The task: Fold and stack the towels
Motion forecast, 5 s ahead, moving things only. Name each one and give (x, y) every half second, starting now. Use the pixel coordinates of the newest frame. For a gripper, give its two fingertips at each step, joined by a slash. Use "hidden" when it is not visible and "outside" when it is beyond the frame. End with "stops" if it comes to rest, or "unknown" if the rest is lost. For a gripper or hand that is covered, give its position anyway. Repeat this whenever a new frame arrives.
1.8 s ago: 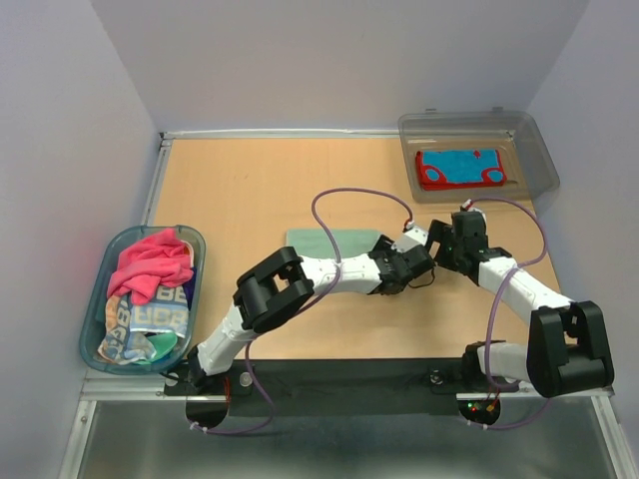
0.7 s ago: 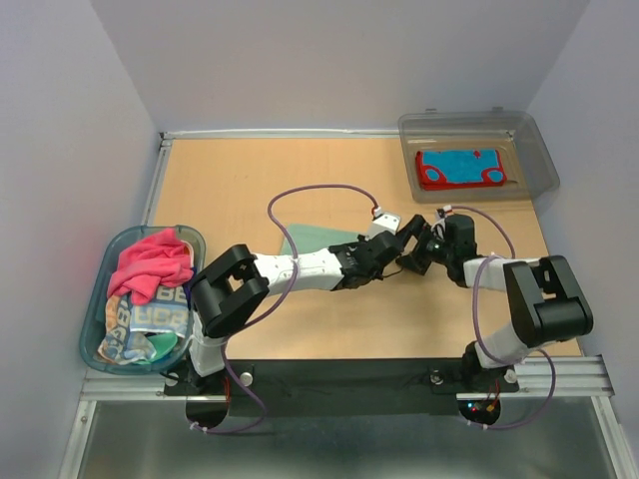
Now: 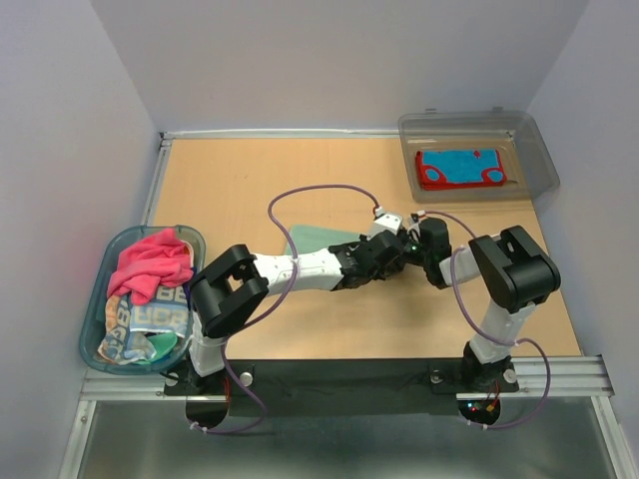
mint green towel: (330, 250) (335, 243) (365, 193) (400, 173) (431, 158) (446, 162) (449, 165) (450, 163) (458, 167) (468, 170) (472, 169)
blue and red towel: (460, 169) (460, 169) (460, 169) (460, 169) (460, 169) (460, 169) (460, 169) (461, 168) (465, 167) (472, 166) (475, 165)
robot's left gripper: (377, 263)/(377, 264) (354, 257)/(384, 267) (265, 217)/(300, 218) (248, 235)/(281, 237) (243, 235)/(276, 236) stops
robot's right gripper: (360, 252)/(364, 258) (363, 243)/(363, 243) (390, 182)/(390, 182) (439, 145)/(439, 145) (465, 153)/(465, 153) (478, 153)/(478, 153) (480, 153)/(480, 153) (479, 146)/(479, 146) (494, 157)/(494, 157) (503, 168)/(503, 168) (506, 164)/(507, 164)

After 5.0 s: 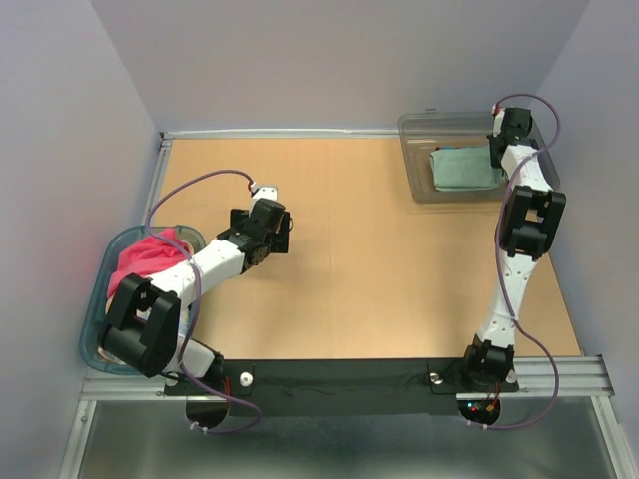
pink towel: (151, 264) (151, 264) (151, 264) (151, 264) (151, 264) (151, 264) (151, 264) (151, 267) (156, 257) (207, 214) (323, 202)
robot's left gripper: (244, 239)/(276, 241) (245, 239)/(277, 242) (245, 240)/(277, 242) (209, 222)/(242, 211) (135, 256)/(156, 234) (161, 255)/(161, 255) (184, 219)/(204, 203) (136, 278)/(152, 249) (147, 265)/(147, 264) (200, 157)/(202, 155) (323, 182)/(326, 181)
robot's right gripper: (506, 164)/(507, 164) (512, 160)/(521, 159) (512, 161)/(539, 161) (446, 138)/(480, 139) (355, 233)/(382, 223) (364, 244)/(392, 234) (367, 237)/(395, 228) (367, 243)/(394, 232) (370, 249)/(398, 239) (375, 247)/(404, 237) (404, 219)/(439, 211)

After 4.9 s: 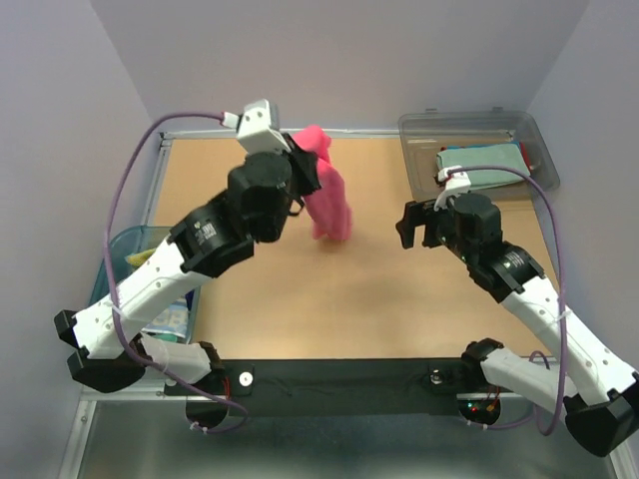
pink towel: (323, 184) (320, 274) (319, 292) (319, 292) (333, 256) (338, 235) (337, 234) (331, 235) (321, 235) stops
robot's left gripper: (309, 153)/(311, 153) (248, 236)/(277, 226) (259, 259)/(291, 249) (260, 284)/(288, 272) (251, 246)/(278, 235) (287, 181)/(320, 178) (338, 275)/(365, 279) (323, 276)/(349, 280) (278, 265)/(310, 268) (272, 303)/(301, 297) (287, 299)/(302, 297)
robot's right gripper: (399, 222)/(433, 214) (392, 232)/(425, 223) (384, 269)/(403, 263) (374, 289)/(386, 282) (399, 262)/(399, 262) (399, 264)/(413, 265) (407, 256)/(425, 258) (403, 257)/(424, 258) (389, 271)/(406, 270) (361, 276)/(372, 276) (352, 290)/(360, 290)

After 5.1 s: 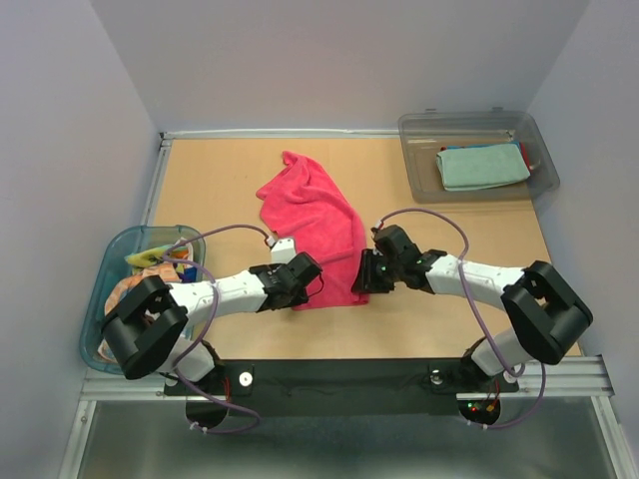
robot's left gripper: (290, 298)/(300, 296) (299, 296)/(299, 296) (292, 301)/(292, 301) (284, 304)/(285, 304) (279, 304)/(280, 304) (279, 305)/(279, 304) (278, 308)/(279, 308) (279, 307)/(280, 307) (279, 306)/(279, 306) (278, 306)/(279, 306) (285, 274)/(286, 274)
robot's right gripper: (351, 290)/(358, 291) (370, 281)/(370, 281) (407, 269)/(426, 274) (388, 290)/(401, 291) (373, 290)/(381, 291) (385, 281)/(391, 281) (381, 294)/(390, 293) (374, 295)/(383, 294) (344, 293)/(362, 289) (372, 294)/(372, 294) (390, 261)/(390, 261)

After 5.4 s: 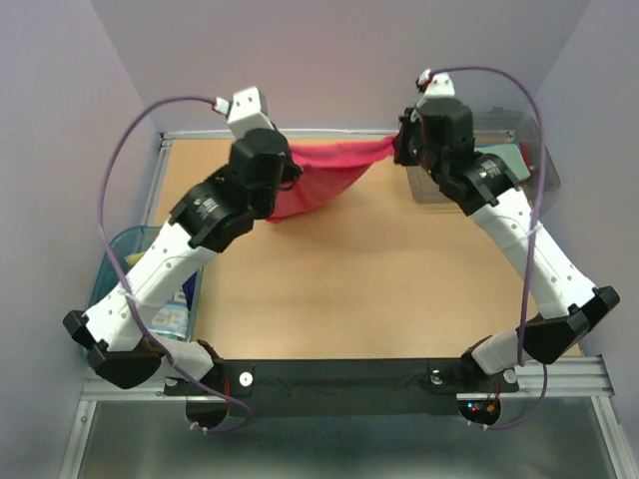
pink towel: (318, 177) (348, 194) (359, 216) (338, 232) (336, 219) (339, 232) (341, 237) (343, 241) (343, 244) stops
robot's left gripper: (286, 151)/(287, 151) (245, 130)/(245, 130) (260, 142)/(260, 142) (260, 149)/(260, 149) (273, 140)/(274, 140) (276, 196)/(277, 196) (285, 243)/(285, 243) (287, 243)/(288, 243) (292, 272)/(293, 271) (293, 279)/(293, 279) (292, 267)/(292, 267)
robot's right gripper: (398, 139)/(398, 139) (455, 100)/(455, 100) (453, 104)/(453, 104) (384, 121)/(384, 121) (386, 134)/(386, 134) (391, 170)/(391, 170) (395, 222)/(395, 222) (399, 222)/(399, 222) (402, 251)/(402, 251) (401, 261)/(401, 261) (405, 253)/(405, 253)

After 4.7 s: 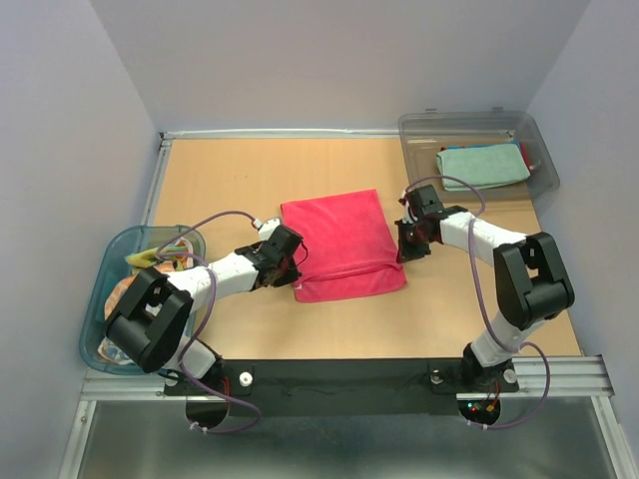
pink towel: (342, 245) (344, 247) (344, 251) (345, 253) (345, 253) (345, 253) (337, 249) (324, 243) stops
robot's left gripper: (291, 276)/(292, 276) (294, 268)/(295, 268) (294, 289)/(295, 289) (282, 295)/(308, 288) (290, 289)/(312, 284) (301, 236)/(323, 233) (298, 219)/(317, 215) (262, 208)/(282, 199) (252, 208)/(285, 204) (227, 234)/(261, 229) (226, 233)/(259, 229)
robot's right gripper: (401, 260)/(401, 260) (406, 252)/(406, 252) (406, 271)/(406, 271) (406, 274)/(419, 275) (394, 281)/(405, 281) (397, 273)/(408, 274) (391, 265)/(401, 266) (379, 247)/(389, 248) (374, 263)/(386, 262) (377, 262)/(385, 262) (381, 263)/(381, 263)

